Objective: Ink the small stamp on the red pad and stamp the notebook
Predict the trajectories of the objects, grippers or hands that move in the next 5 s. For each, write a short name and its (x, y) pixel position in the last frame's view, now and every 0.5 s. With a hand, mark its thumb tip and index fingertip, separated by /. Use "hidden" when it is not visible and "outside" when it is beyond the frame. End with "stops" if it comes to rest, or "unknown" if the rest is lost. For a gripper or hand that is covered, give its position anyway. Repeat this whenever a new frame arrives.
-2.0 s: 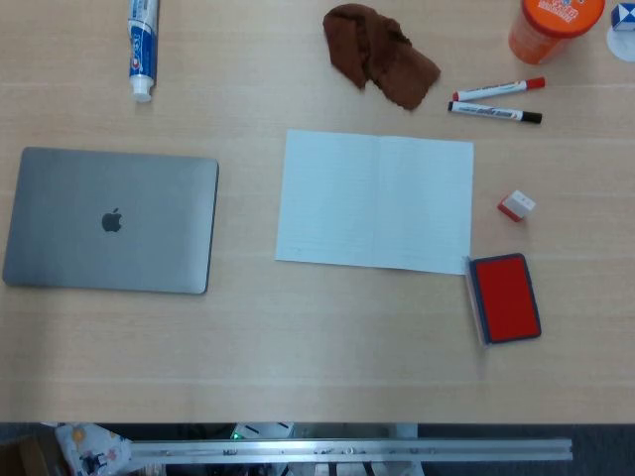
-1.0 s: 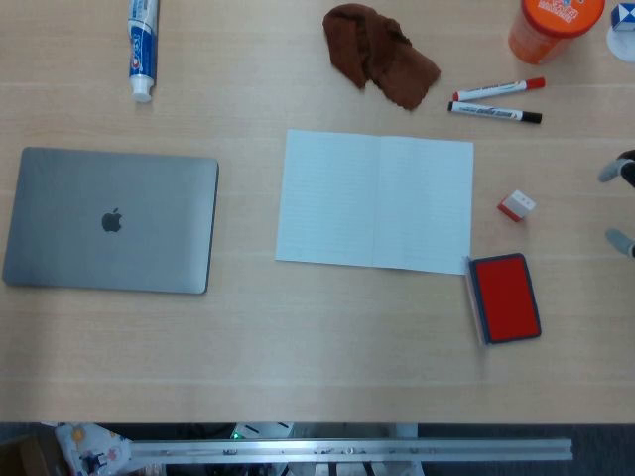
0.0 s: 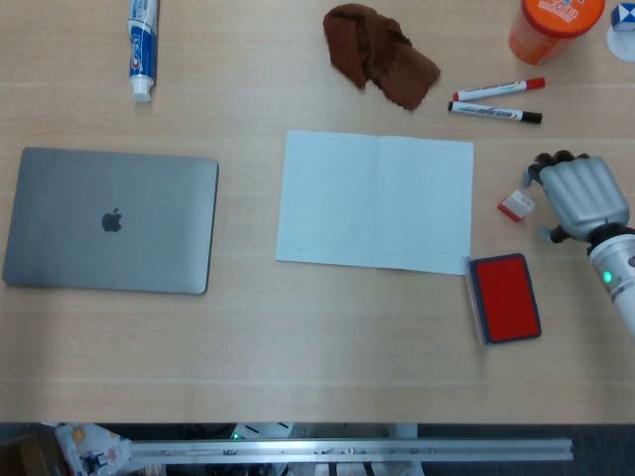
small white and red stamp: (516, 206) (513, 208) (510, 211) (510, 211) (510, 211) (509, 213) (510, 212) (486, 202) (456, 217) (447, 220) (444, 222)
robot hand: (542, 232)/(525, 184) (532, 239)/(517, 192) (525, 238)/(512, 198) (522, 219)/(514, 198) (522, 218)/(516, 200) (519, 217)/(514, 202) (521, 215)/(517, 201) (497, 203)/(490, 190) (467, 218)/(459, 205) (458, 221)/(449, 209) (456, 222)/(447, 210)

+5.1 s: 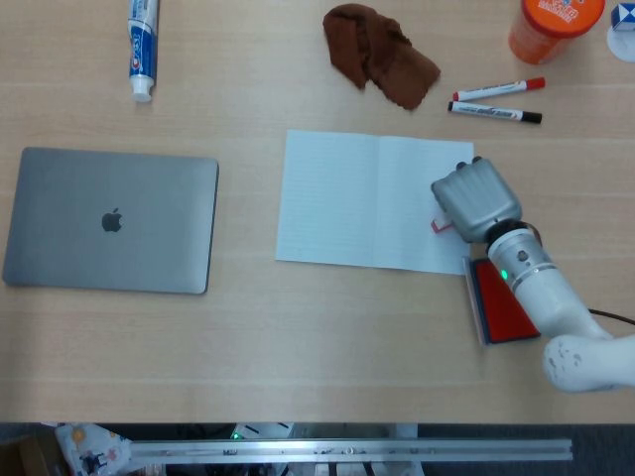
small white and red stamp: (443, 222) (443, 222) (443, 223) (447, 224) (457, 201) (449, 199) (443, 202) (442, 203) (438, 207) stops
robot hand: (455, 222)/(446, 210) (455, 223)/(446, 211) (454, 224)/(444, 212) (459, 224)/(450, 212) (468, 201)/(461, 188) (460, 200)/(452, 188) (454, 203)/(446, 191) (453, 204)/(444, 192) (447, 207)/(439, 196) (451, 206)/(442, 195) (452, 209)/(443, 197)

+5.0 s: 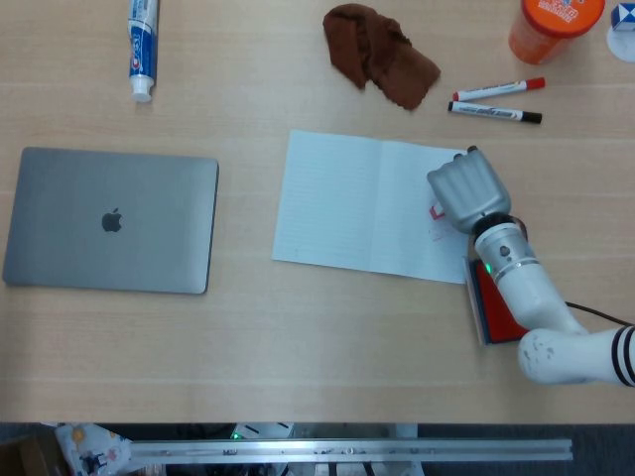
small white and red stamp: (443, 208) (446, 208) (462, 185) (457, 177) (452, 178) (452, 178) (452, 178) (452, 178) (451, 178) (469, 178) (496, 180)
robot hand: (452, 209)/(443, 197) (457, 208)/(448, 197) (473, 184)/(464, 173) (468, 177)/(459, 165) (462, 179)/(453, 167) (463, 179)/(454, 168) (463, 179)/(454, 168) (463, 179)/(454, 168) (463, 179)/(454, 168) (481, 179)/(472, 168) (508, 182)/(499, 170)

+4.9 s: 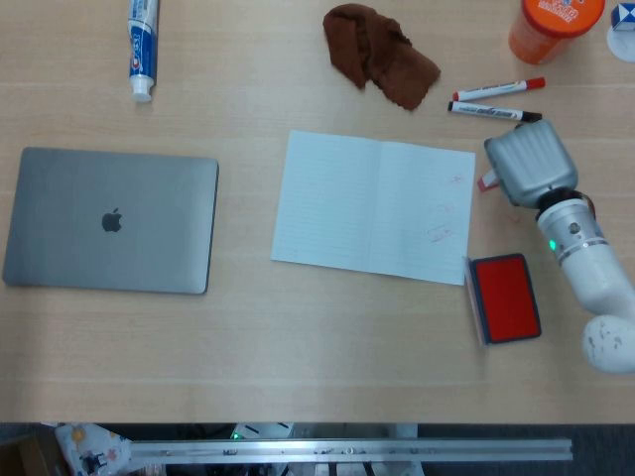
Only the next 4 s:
small white and red stamp: (492, 178) (512, 188) (510, 193) (510, 192) (514, 193) (519, 194) stops
robot hand: (504, 179)/(495, 168) (523, 190)/(516, 178) (521, 195)/(514, 182) (523, 197)/(514, 181) (524, 197)/(516, 181) (529, 198)/(520, 179) (542, 192)/(533, 169) (633, 177)/(629, 132) outside

